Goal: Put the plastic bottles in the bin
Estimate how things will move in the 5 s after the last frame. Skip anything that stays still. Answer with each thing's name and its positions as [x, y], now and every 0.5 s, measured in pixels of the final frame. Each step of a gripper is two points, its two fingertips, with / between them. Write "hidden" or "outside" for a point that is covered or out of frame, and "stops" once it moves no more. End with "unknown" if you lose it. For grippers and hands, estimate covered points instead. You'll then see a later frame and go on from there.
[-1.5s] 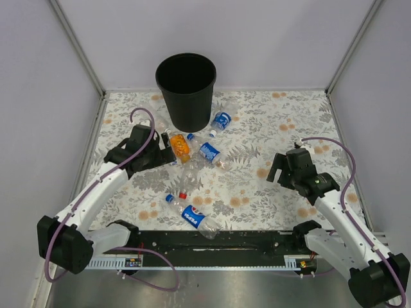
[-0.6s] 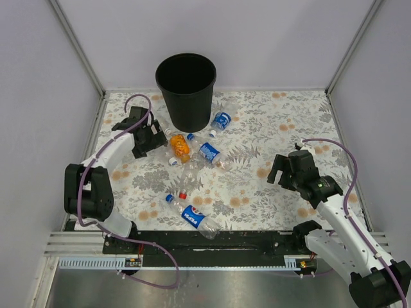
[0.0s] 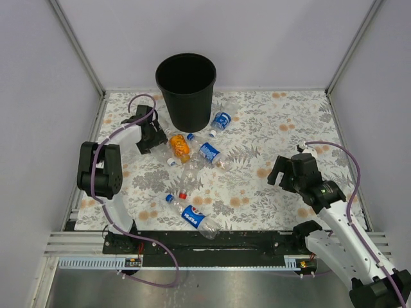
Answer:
clear bottle with white cap: [159, 149] [156, 105] [153, 62] [174, 53] [184, 86] [184, 90] stops
clear bottle with white cap: [154, 118] [154, 118] [154, 118] [154, 118] [154, 118] [154, 118] [154, 119] [152, 122] [144, 100] [145, 45] [178, 76]
robot's left gripper: [150, 151]/[164, 143] [135, 137]/[146, 131] [137, 58]/[152, 54] [168, 51]/[182, 50] [159, 60]/[183, 57] [120, 107]/[138, 93] [143, 127]/[157, 114] [148, 129]/[158, 119] [133, 114]/[142, 105] [139, 42]/[154, 36] [167, 63]/[181, 60]
robot's right gripper: [269, 177]/[290, 183] [268, 178]/[289, 185] [267, 178]/[288, 185] [266, 178]/[287, 186] [261, 176]/[281, 183] [262, 177]/[282, 185] [263, 178]/[282, 186] [262, 181]/[282, 189] stops

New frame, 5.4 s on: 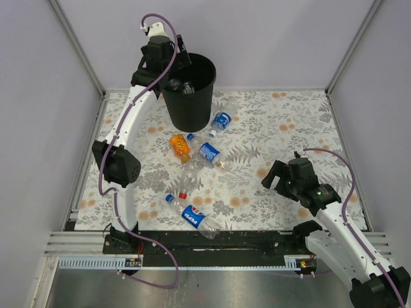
small orange bottle: [180, 148] [180, 148] [180, 147] [178, 145] [172, 141] [167, 71] hidden hidden hidden hidden hidden
clear bottle with red cap: [189, 177] [189, 177] [189, 177] [189, 177] [189, 177] [189, 177] [189, 177] [189, 177] [189, 177] [189, 177] [185, 168]
robot's left gripper: [163, 62]/[185, 55] [146, 113]/[168, 103] [168, 155]/[187, 149] [170, 153]/[185, 147] [166, 146]/[177, 141] [154, 84]/[168, 79] [172, 76]/[194, 72] [149, 118]/[173, 111] [161, 176]/[183, 172] [175, 177]/[196, 179] [180, 173]/[190, 174]
robot's right gripper: [263, 181]/[282, 190] [261, 182]/[280, 190] [263, 184]/[281, 192] [263, 188]/[281, 197] [262, 189]/[281, 197] [262, 188]/[280, 196] [263, 189]/[281, 197] [261, 188]/[280, 196] [260, 186]/[278, 194] [261, 189]/[279, 197] [261, 190]/[279, 199]

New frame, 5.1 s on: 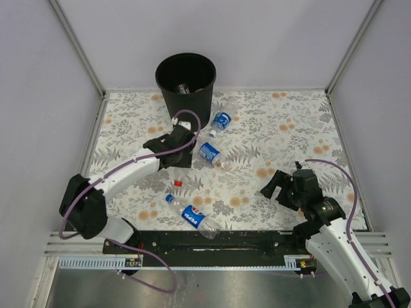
clear bottle with red cap: [183, 165] [183, 96] [180, 78] [184, 86] [181, 90] stops
Pepsi bottle: [193, 217] [193, 217] [193, 217] [193, 217] [193, 217] [193, 215] [194, 202] [195, 166] [188, 107] [191, 81] [193, 76]
robot's left gripper: [178, 162]/[188, 163] [170, 77]/[182, 75] [165, 74]/[185, 66] [162, 113]/[185, 107] [162, 189]/[184, 180] [165, 208]/[184, 196] [179, 210]/[187, 205] [181, 148]/[190, 144] [171, 88]/[180, 85] [178, 65]/[186, 61] [179, 63]/[187, 59]

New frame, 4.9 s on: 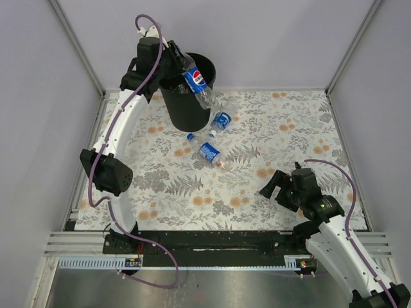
Pepsi bottle: [195, 80] [182, 66] [179, 75] [194, 86] stops
blue-label bottle with blue cap: [209, 152] [209, 152] [209, 152] [209, 152] [209, 152] [209, 152] [196, 158] [184, 117] [177, 56] [169, 70] [186, 74]
robot's left gripper: [180, 65]/[188, 61] [155, 39]/[163, 34] [155, 78]/[174, 67] [168, 153]/[188, 144] [187, 159]/[205, 148] [196, 158]/[211, 146] [192, 159]/[199, 153] [179, 120]/[189, 117] [167, 36]/[181, 35] [153, 50]/[177, 47] [133, 81]/[159, 75]
robot's right gripper: [260, 192]/[278, 201] [260, 189]/[278, 198] [259, 187]/[277, 196] [260, 187]/[279, 195] [262, 188]/[280, 196] [263, 190]/[280, 199] [262, 190]/[280, 199] [261, 188]/[279, 197] [259, 187]/[277, 196] [257, 185]/[274, 194] [235, 116]/[251, 126]

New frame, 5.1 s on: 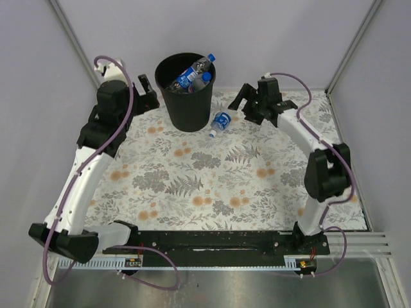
blue-label bottle with white cap: [223, 119] [223, 119] [223, 119] [223, 120] [227, 121] [235, 86] [213, 25] [184, 50] [168, 68] stops
robot's left gripper: [130, 99]/[155, 93] [123, 141]/[146, 131] [124, 145]/[147, 135] [122, 145]/[146, 135] [119, 145]/[143, 135] [114, 148]/[138, 137] [111, 150]/[135, 139] [111, 152]/[136, 141] [107, 156]/[132, 145] [109, 159]/[134, 148] [120, 162]/[144, 153]
robot's right gripper: [230, 107]/[246, 117] [225, 109]/[239, 120] [224, 114]/[238, 124] [222, 112]/[235, 122] [228, 122]/[233, 125] [250, 79]/[256, 83] [214, 8]/[221, 10] [185, 45]/[191, 46] [172, 61]/[192, 62] [217, 56]/[243, 59] [273, 166]/[298, 166]

